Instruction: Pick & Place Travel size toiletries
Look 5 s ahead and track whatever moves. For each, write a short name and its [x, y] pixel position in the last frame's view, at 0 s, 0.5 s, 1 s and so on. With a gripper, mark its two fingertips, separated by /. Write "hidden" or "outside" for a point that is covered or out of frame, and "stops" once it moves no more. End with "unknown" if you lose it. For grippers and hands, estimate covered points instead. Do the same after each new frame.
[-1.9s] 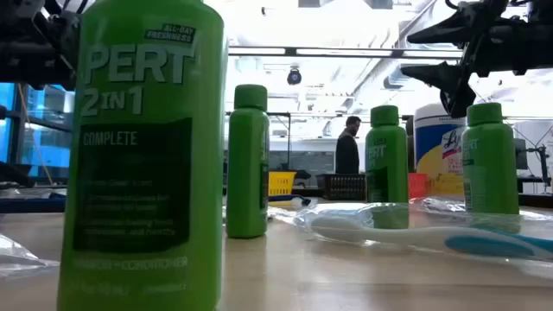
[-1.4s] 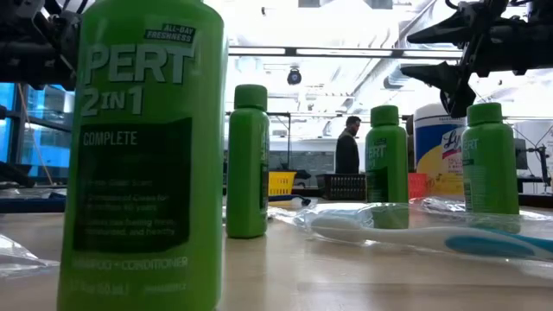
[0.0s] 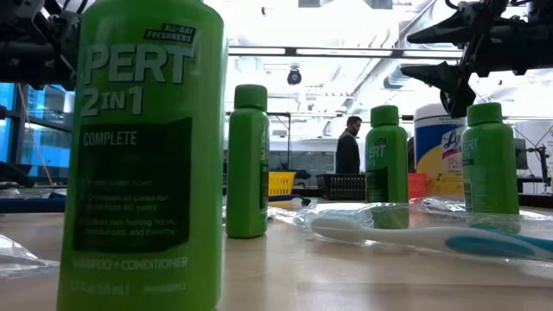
small green shampoo bottle: [491, 168] [491, 168] [491, 168] [491, 168] [491, 168] [491, 168] [491, 168] [491, 168] [491, 168] [494, 168] [505, 167]
robot's right gripper: [403, 42]/[399, 69] [403, 45]/[398, 68] [406, 39]/[400, 66] [408, 18]/[400, 47] outside/[420, 28] outside outside/[476, 24] [469, 53]/[514, 68] [464, 103]/[514, 110] [464, 151]/[513, 152] [482, 157]/[505, 157]

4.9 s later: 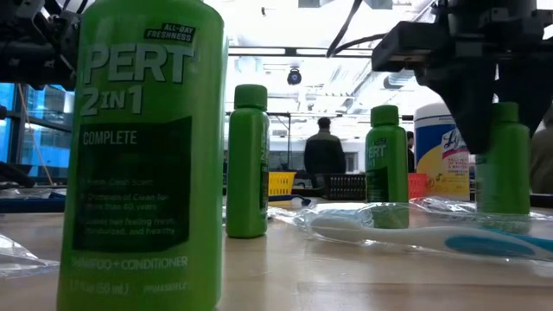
small green shampoo bottle: [503, 168] [515, 161] [503, 85] [433, 107] hidden [371, 149] [371, 155] [371, 164] [371, 170] hidden hidden
robot's right gripper: [480, 157]/[509, 157] [494, 149]/[515, 149] [486, 82]/[501, 83] [413, 96]/[422, 98] [381, 118]/[388, 120] [368, 130]/[373, 130] [378, 149]/[378, 148] [375, 155]/[374, 154] [371, 161]/[369, 160] [374, 166]/[372, 165] [374, 170]/[372, 169]

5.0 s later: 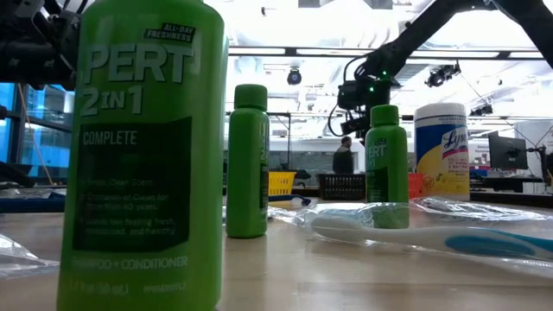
robot's right gripper: [374, 170]/[372, 169] [367, 170]/[364, 168] [364, 159]/[361, 155] [363, 110]/[364, 109] [371, 59]/[381, 74] [359, 26]/[380, 51] outside/[350, 25] outside/[312, 6] [303, 18]/[325, 46] [360, 48]/[380, 61] [361, 86]/[391, 95]

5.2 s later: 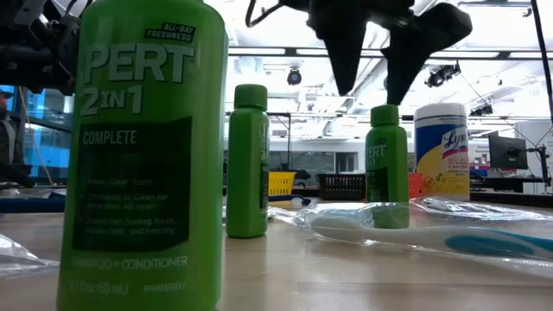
small green shampoo bottle: [386, 168] [386, 168] [386, 168] [385, 145] [383, 122] [381, 99] [383, 112] [383, 134] [386, 155] [392, 162] [394, 165]
robot's right gripper: [353, 103]/[396, 111] [362, 151]/[406, 150] [377, 154]/[402, 153] [404, 126]/[419, 126] [393, 72]/[402, 74] [384, 96]/[389, 96] [383, 110]/[387, 110] [381, 132]/[384, 131] [387, 148]/[390, 147] [394, 152]/[397, 151] [394, 152]/[394, 151]

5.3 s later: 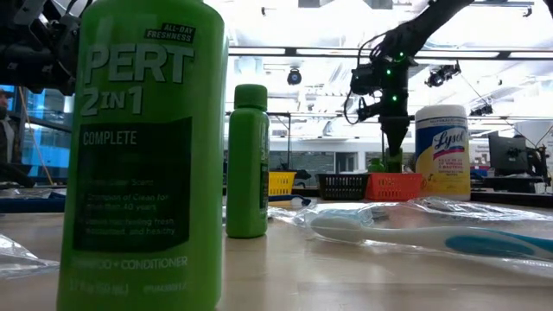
small green shampoo bottle: [393, 167] [389, 173] [387, 176] stops
robot's left gripper: [145, 76]/[132, 50] [145, 76]/[132, 50] [145, 76]/[132, 50] [145, 76]/[132, 50] [145, 76]/[132, 50] [145, 76]/[132, 50] [145, 76]/[132, 50] [145, 76]/[132, 50] [145, 76]/[132, 50] [145, 75]/[132, 50] [146, 38]/[131, 3]
robot's right gripper: [395, 156]/[395, 155] [391, 166]/[389, 164] [388, 168]/[386, 167] [389, 168]/[387, 167] [391, 172]/[390, 170] [392, 172]/[389, 170] [393, 157]/[391, 154] [386, 120]/[389, 119] [375, 75]/[378, 81] [386, 41]/[387, 48] [389, 34]/[392, 43]

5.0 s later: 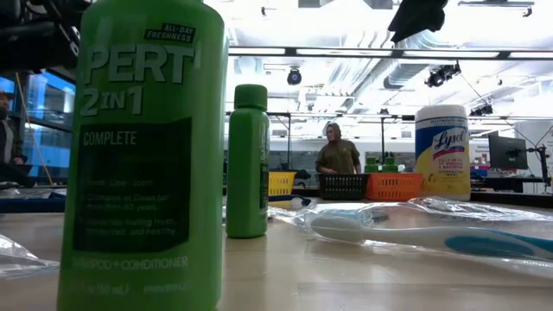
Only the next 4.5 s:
robot's left gripper: [146, 38]/[131, 3] [139, 47]/[135, 11] [80, 47]/[94, 17] [25, 60]/[57, 40] outside outside outside outside outside outside

